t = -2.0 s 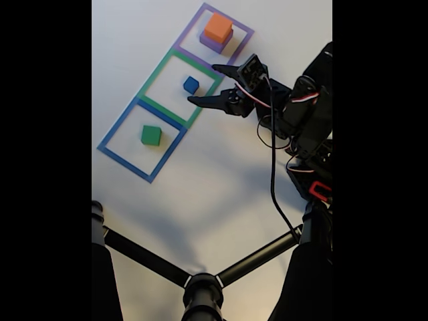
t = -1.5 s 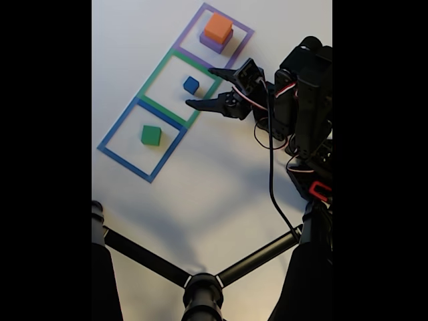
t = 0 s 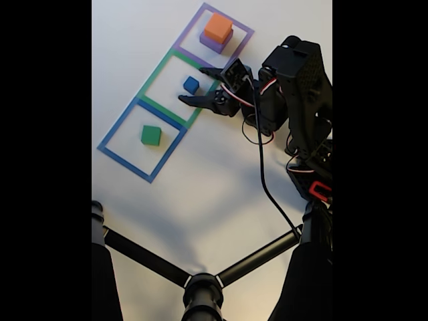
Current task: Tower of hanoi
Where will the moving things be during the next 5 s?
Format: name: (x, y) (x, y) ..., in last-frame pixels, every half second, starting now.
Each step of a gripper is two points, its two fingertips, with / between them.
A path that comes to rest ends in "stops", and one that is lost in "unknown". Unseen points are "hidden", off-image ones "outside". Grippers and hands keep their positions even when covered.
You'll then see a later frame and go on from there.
small blue cube: (191, 85) (191, 85) (191, 85) (191, 85) (191, 84) (195, 79) (195, 79) (194, 84) (193, 90) (181, 77) (166, 66)
black robot gripper: (179, 97)/(200, 70) (179, 94)/(198, 69) (179, 93)/(197, 70) (180, 93)/(197, 71) (183, 88)/(197, 71) (185, 82)/(195, 70) (185, 81)/(195, 70) (184, 87)/(194, 75) (184, 94)/(193, 81) (172, 81)/(181, 69) (158, 74)/(167, 56)

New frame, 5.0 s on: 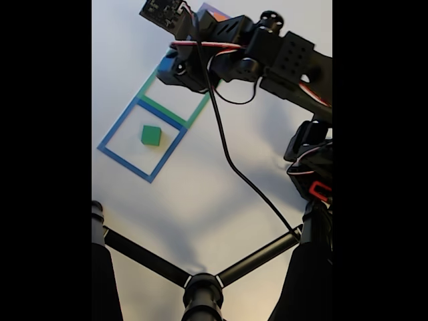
small blue cube: (166, 66) (182, 100) (188, 129) (156, 133) (154, 127) (152, 125) (151, 124) (152, 125) (152, 128) stops
black robot gripper: (158, 74)/(167, 56) (175, 111)/(181, 91) (182, 140)/(184, 119) (147, 142)/(150, 124) (144, 135)/(148, 118) (143, 132)/(147, 115) (142, 131)/(146, 115) (143, 133)/(147, 117) (144, 135)/(147, 119) (141, 150)/(147, 120) (124, 144)/(132, 106)

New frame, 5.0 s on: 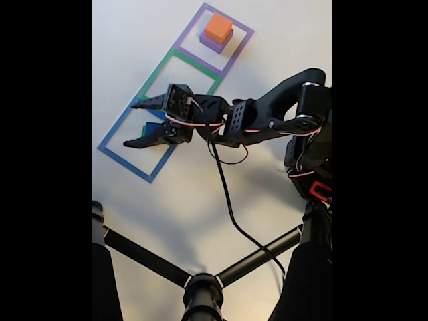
black robot gripper: (124, 144)/(132, 106) (126, 76)/(131, 63) (225, 33)/(231, 21) (296, 7)/(305, 0) (286, 19)/(320, 0) (243, 19)/(291, 0) (228, 29)/(277, 6) (220, 42)/(266, 15) (213, 49)/(256, 19) (203, 51)/(244, 18) (198, 50)/(239, 16)

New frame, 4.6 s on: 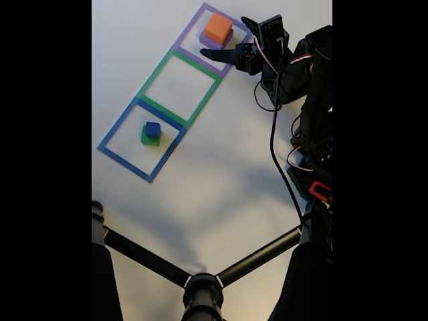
orange cube: (218, 28) (218, 28) (218, 28) (218, 28) (218, 28) (217, 29) (216, 29) (215, 29) (215, 29) (214, 27) (211, 17)
black robot gripper: (201, 51)/(242, 18) (198, 50)/(238, 16) (195, 49)/(235, 14) (192, 51)/(232, 16) (191, 54)/(229, 19) (192, 52)/(229, 22) (191, 50)/(227, 20) (190, 48)/(225, 18) (193, 44)/(225, 20) (198, 36)/(223, 19) (196, 26)/(220, 11)

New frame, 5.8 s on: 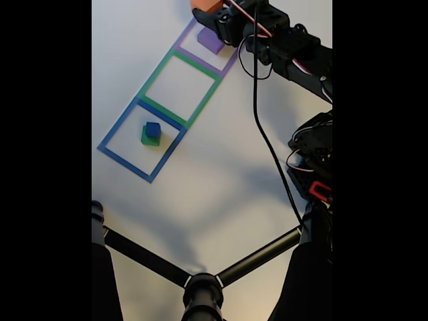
orange cube: (207, 1) (223, 18) (232, 37) (209, 63) (196, 77) (191, 80) (189, 83) (187, 86) stops
black robot gripper: (193, 11)/(215, 0) (210, 30)/(235, 10) (219, 51)/(246, 23) (198, 74)/(220, 49) (186, 89)/(204, 66) (181, 92)/(199, 69) (179, 94)/(196, 72) (177, 96)/(193, 75) (174, 100)/(191, 76) (169, 98)/(186, 70) (165, 78)/(183, 51)

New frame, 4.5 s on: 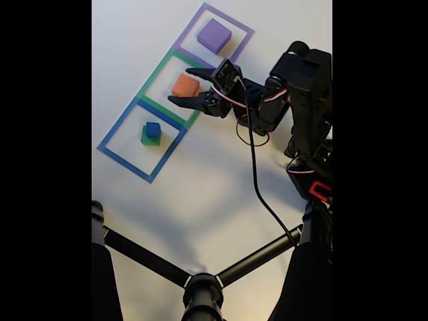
black robot gripper: (169, 98)/(186, 70) (165, 78)/(183, 51) (207, 63)/(218, 46) (248, 49)/(254, 40) (244, 92)/(247, 82) (207, 116)/(215, 87) (176, 134)/(188, 90) (164, 138)/(176, 92) (160, 144)/(170, 99) (156, 150)/(165, 105) (153, 154)/(161, 111)

